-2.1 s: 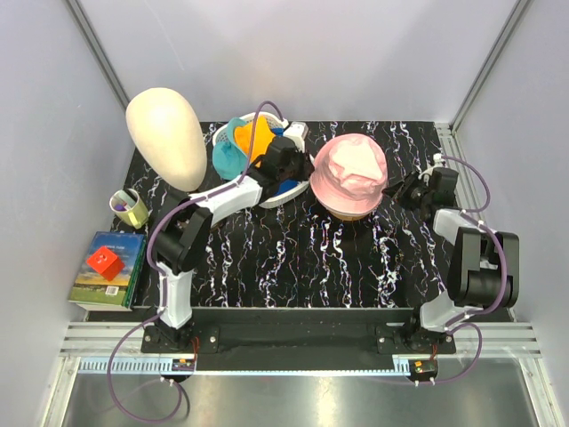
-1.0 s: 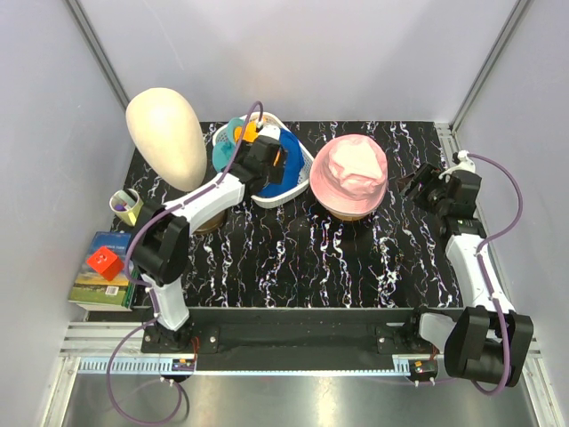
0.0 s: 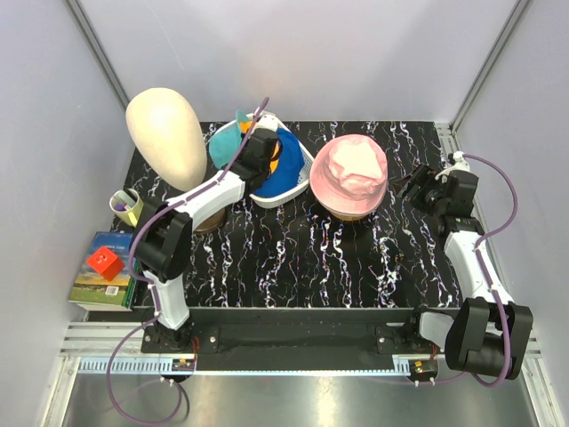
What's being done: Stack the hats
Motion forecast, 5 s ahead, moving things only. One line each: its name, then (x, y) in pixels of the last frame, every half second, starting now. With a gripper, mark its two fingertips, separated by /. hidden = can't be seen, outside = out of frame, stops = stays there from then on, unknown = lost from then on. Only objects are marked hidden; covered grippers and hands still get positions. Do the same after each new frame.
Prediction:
orange bucket hat: (258, 146) (258, 139) (259, 134) (259, 132) (254, 135) (252, 135) (257, 139) (258, 148) stops
teal bucket hat: (232, 142) (235, 128) (238, 120) (240, 113) (243, 108) (248, 104) (244, 115) (240, 129) stops
robot's left gripper: (243, 150)/(243, 150) (243, 127)/(243, 127) (243, 119)/(243, 119) (241, 103)/(241, 103) (243, 89)/(243, 89) (245, 80)/(245, 80) (259, 100)/(259, 100) (236, 119)/(254, 131) (253, 105)/(276, 119) (245, 136)/(265, 148) (250, 144)/(271, 154)

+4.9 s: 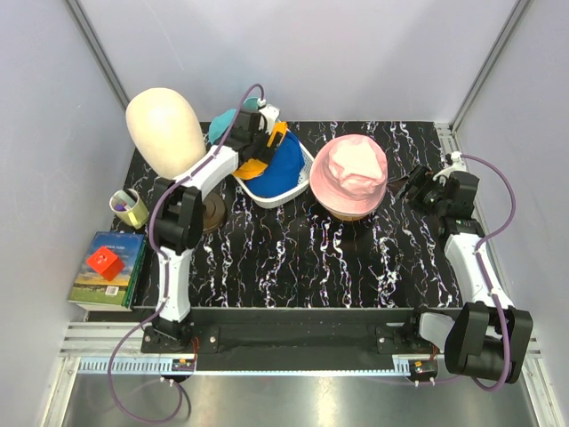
orange bucket hat: (256, 149) (256, 149) (256, 149) (259, 148) (268, 149) (278, 153) (282, 147) (300, 142) (333, 118) (356, 107) (355, 128)
robot's left gripper: (248, 143)/(270, 154) (252, 145)/(271, 155) (261, 152)/(263, 153) (257, 149)/(257, 149) (262, 124)/(262, 124) (269, 119)/(269, 119) (275, 118)/(275, 118) (267, 120)/(267, 120) (290, 92)/(290, 92) (323, 121)/(323, 121) (298, 134)/(317, 149)
robot's right gripper: (389, 184)/(407, 194) (388, 184)/(407, 193) (389, 183)/(407, 192) (389, 183)/(407, 192) (388, 182)/(407, 191) (357, 164)/(376, 162) (299, 177)/(319, 166) (308, 156)/(308, 156) (356, 89)/(356, 89) (386, 125)/(386, 125) (372, 149)/(372, 149)

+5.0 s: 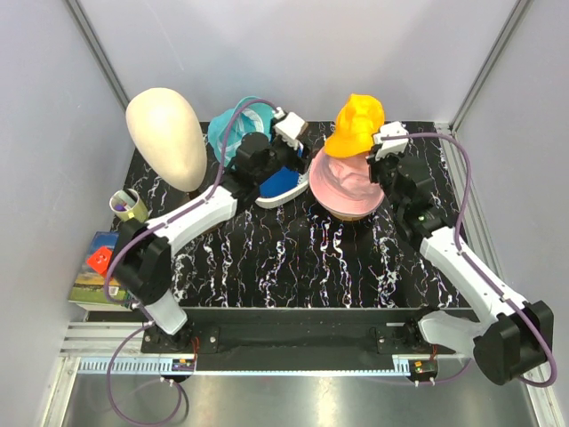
orange bucket hat: (356, 127) (355, 145) (358, 151) (360, 154) (361, 155) (363, 156) (361, 160) (352, 166) (347, 170) stops
robot's left gripper: (298, 134)/(317, 149) (306, 165)/(324, 170) (321, 170)/(335, 169) (323, 175)/(337, 172) (328, 170)/(337, 167) (333, 162)/(336, 162) (327, 163)/(327, 163) (313, 168)/(313, 168) (303, 162)/(303, 162) stops
robot's right gripper: (372, 149)/(372, 149) (369, 174)/(369, 174) (378, 182)/(378, 182) (377, 187)/(377, 187) (376, 189)/(376, 189) (372, 192)/(372, 192) (365, 195)/(365, 195) (346, 204)/(362, 200) (356, 174)/(377, 169) (389, 151)/(401, 154) (378, 154)/(385, 156)

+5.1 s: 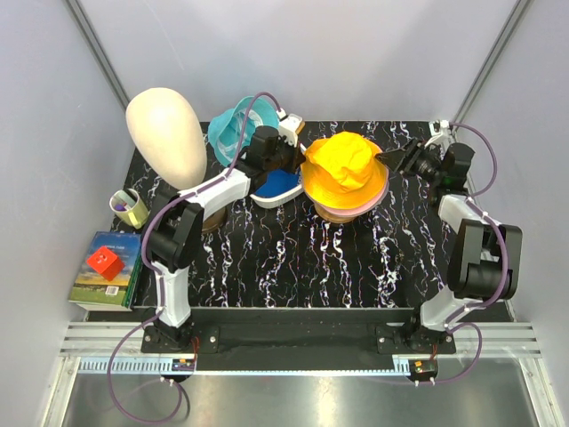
robot's left gripper: (303, 158)/(303, 158) (303, 157)/(303, 157) (304, 155)/(304, 155) (296, 154)/(311, 160) (286, 161)/(305, 163) (300, 177)/(315, 175) (309, 178)/(309, 178) (308, 182)/(309, 182) (293, 186)/(310, 186) (292, 163)/(311, 164) (295, 152)/(311, 151)
robot's right gripper: (377, 155)/(384, 157) (374, 158)/(382, 159) (371, 163)/(376, 164) (373, 170)/(373, 170) (376, 174)/(376, 174) (376, 176)/(376, 176) (376, 177)/(376, 177) (381, 179)/(381, 179) (386, 183)/(386, 183) (387, 183)/(387, 183) (388, 170)/(388, 170)

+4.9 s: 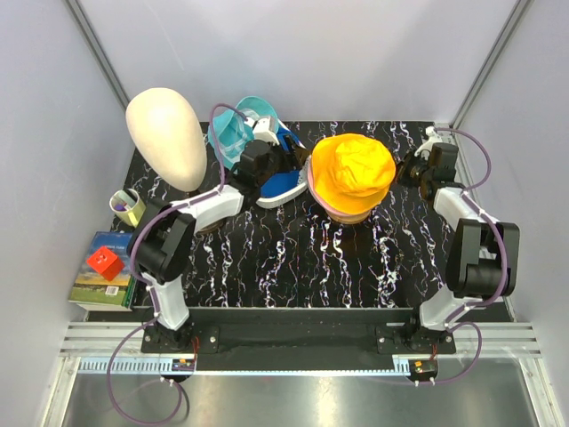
teal bucket hat: (243, 133) (243, 133) (243, 133) (243, 133) (243, 133) (243, 133) (243, 133) (243, 133) (243, 136) (253, 125) (277, 115)
robot's left gripper: (291, 153)/(309, 151) (308, 150)/(322, 150) (319, 152)/(321, 152) (319, 155)/(319, 155) (316, 163)/(316, 163) (297, 170)/(313, 172) (250, 132)/(283, 135) (221, 122)/(249, 129) (216, 117)/(240, 123) (232, 120)/(232, 120) (255, 84)/(255, 84)
robot's right gripper: (388, 172)/(388, 172) (388, 170)/(388, 170) (388, 170)/(388, 170) (388, 170)/(388, 170) (392, 170)/(392, 170) (391, 176)/(402, 179) (406, 173)/(428, 182) (403, 177)/(424, 187) (401, 179)/(422, 188) (403, 176)/(425, 185) (387, 150)/(410, 151)

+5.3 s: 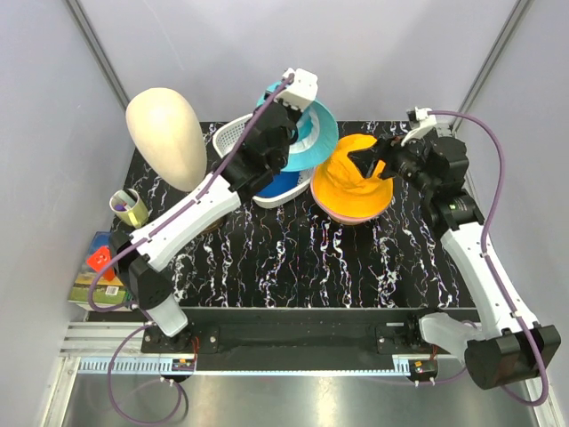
teal bucket hat: (297, 127) (297, 127) (325, 115) (367, 114) (366, 127) (368, 140) (367, 146) (366, 150) (365, 154) (361, 161) (356, 166)
robot's left gripper: (276, 97)/(276, 97) (282, 107)/(282, 107) (290, 83)/(290, 83) (329, 122)/(330, 124) (301, 141)/(322, 153) (312, 166)/(333, 171) (338, 180)/(352, 179) (345, 175)/(353, 174) (346, 175)/(346, 175) (326, 184)/(326, 184) (316, 184)/(316, 184)
robot's right gripper: (350, 153)/(370, 148) (335, 142)/(342, 138) (357, 89)/(357, 89) (406, 124)/(406, 124) (381, 154)/(381, 154) (364, 172)/(364, 172) (358, 181)/(358, 181) (356, 183)/(356, 183) (355, 184)/(355, 184) (341, 195)/(362, 184) (351, 187)/(381, 176)

